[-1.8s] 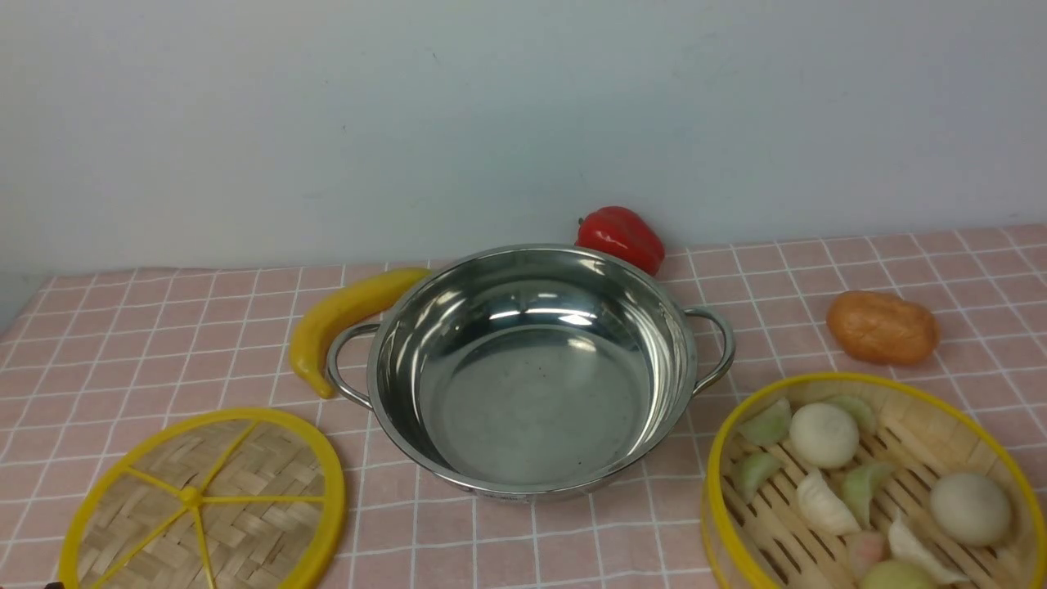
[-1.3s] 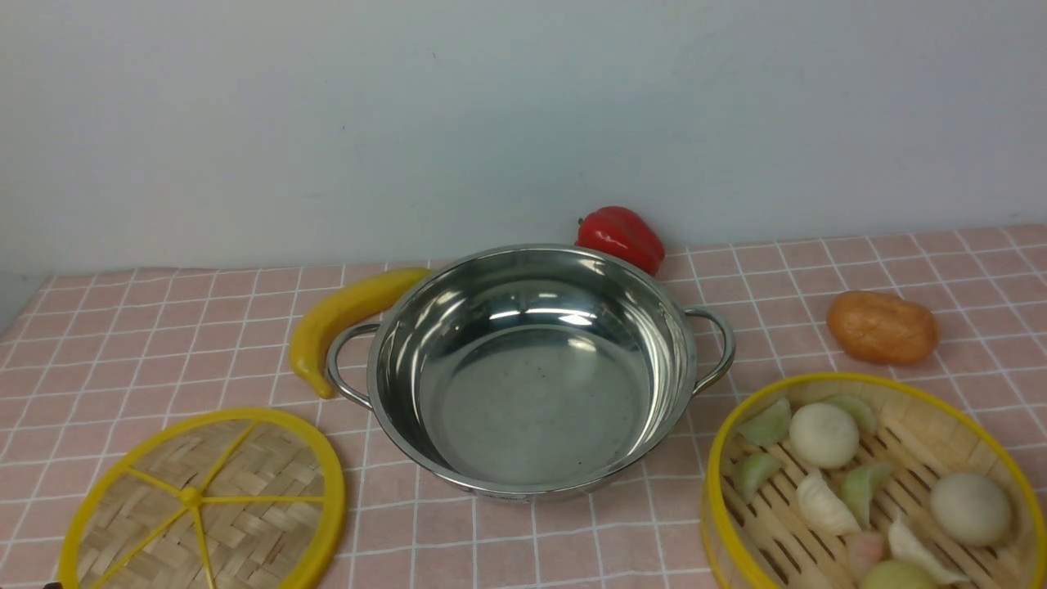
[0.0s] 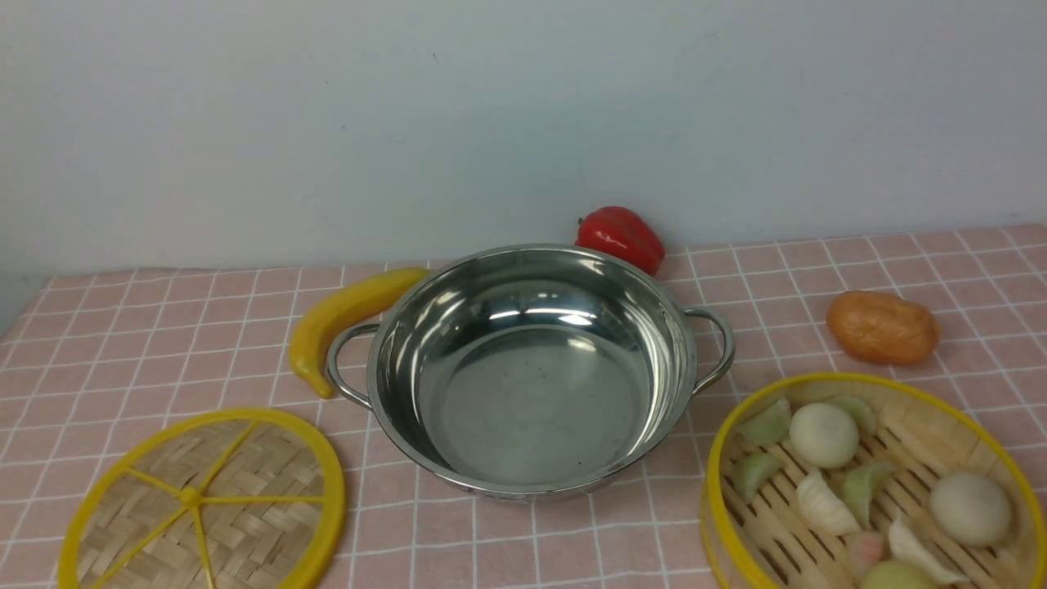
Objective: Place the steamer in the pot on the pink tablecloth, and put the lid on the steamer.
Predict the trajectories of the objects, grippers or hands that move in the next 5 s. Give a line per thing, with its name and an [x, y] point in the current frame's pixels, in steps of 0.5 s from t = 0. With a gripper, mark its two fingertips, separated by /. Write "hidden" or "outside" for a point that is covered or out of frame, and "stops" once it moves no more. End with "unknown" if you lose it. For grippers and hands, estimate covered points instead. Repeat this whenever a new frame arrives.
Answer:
bamboo steamer with dumplings: [875, 515] [875, 515] [875, 515] [875, 515] [875, 515] [878, 525] [884, 550] [891, 574] [910, 537] [809, 373] [607, 301]
robot's left gripper: outside outside outside outside outside/[39, 537] outside/[40, 536] outside/[41, 532] stops
robot's right gripper: outside outside outside outside outside [1039, 559]/outside [1015, 564]/outside outside outside [1014, 325]/[1028, 326] [720, 247]/[730, 246]

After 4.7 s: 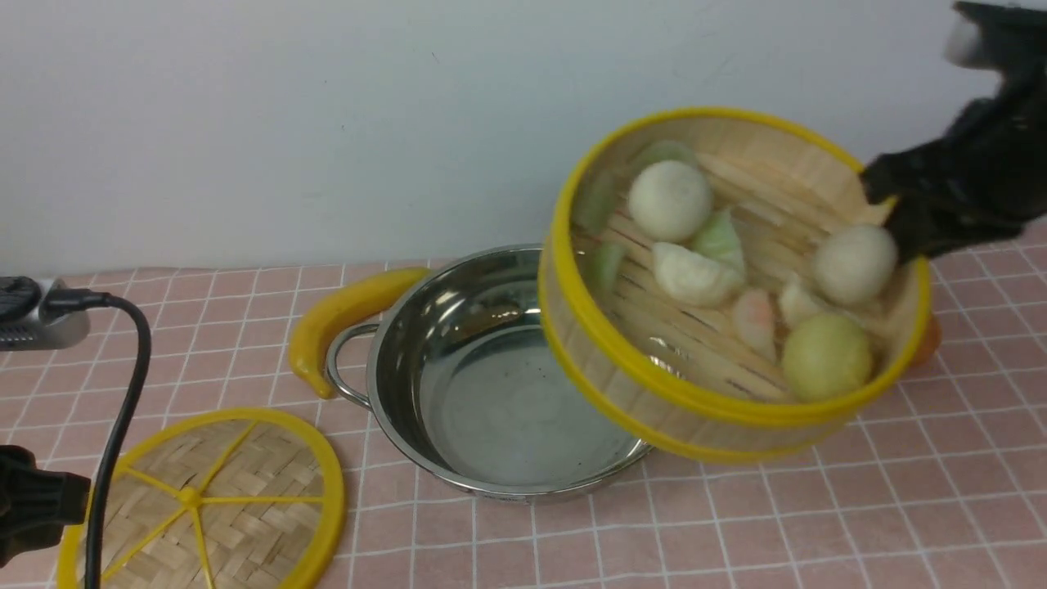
bamboo steamer with dumplings: [735, 285] [556, 313] [523, 347] [531, 366] stops
woven lid with yellow rim: [201, 510] [201, 510] [201, 510] [201, 510] [201, 510] [201, 510] [201, 510] [201, 510] [159, 471] [90, 406] [468, 294]
robot's left gripper: outside/[42, 527] outside/[42, 525] outside/[42, 525] outside/[42, 525] outside/[43, 521] [80, 484]/[124, 480] [162, 486]/[198, 482] [178, 494]/[213, 491] [187, 499]/[206, 497] [69, 366]/[92, 368] [443, 244]/[460, 252]
robot's right gripper: [889, 260]/[901, 260] [663, 260]/[673, 259] [636, 300]/[645, 298] [637, 327]/[646, 325] [614, 327]/[651, 320] [657, 150]/[711, 137] outside outside outside outside outside

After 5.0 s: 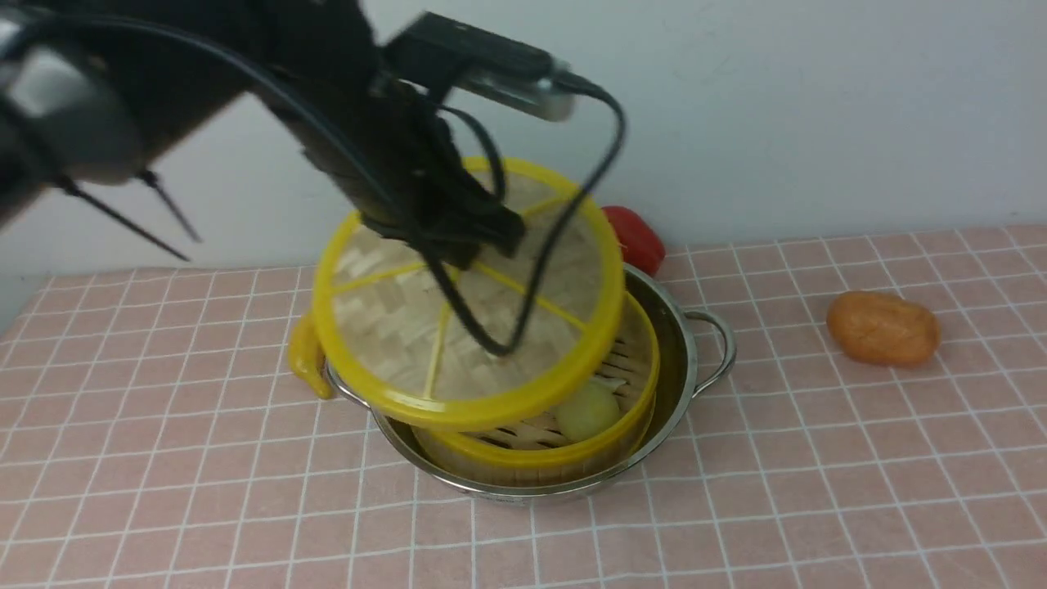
woven lid with yellow rim: [468, 294] [530, 321] [519, 335] [535, 344] [534, 348] stops
robot's left gripper: [443, 244]/[460, 252] [526, 270]/[541, 281] [516, 287]/[530, 298] [527, 289]/[543, 298] [531, 300]/[546, 309] [524, 299]/[539, 308] [522, 309]/[536, 319] [494, 250]/[540, 282] outside/[547, 6] outside [31, 327]/[31, 328]

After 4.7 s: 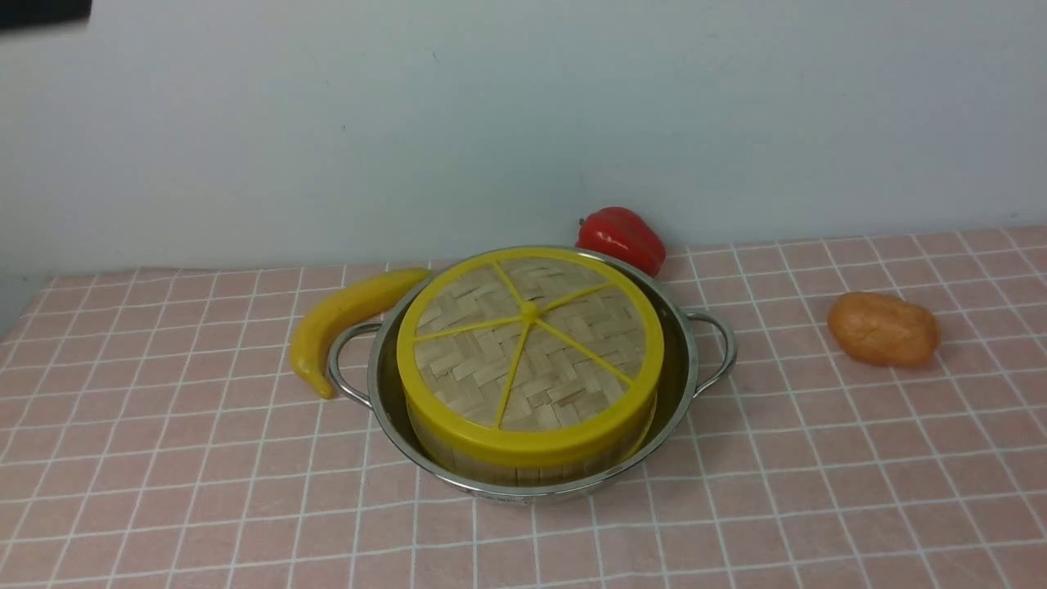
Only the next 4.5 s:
robot's left gripper: outside [38, 380]/[38, 380] outside outside outside/[4, 578] outside/[7, 577] outside/[9, 577] stops

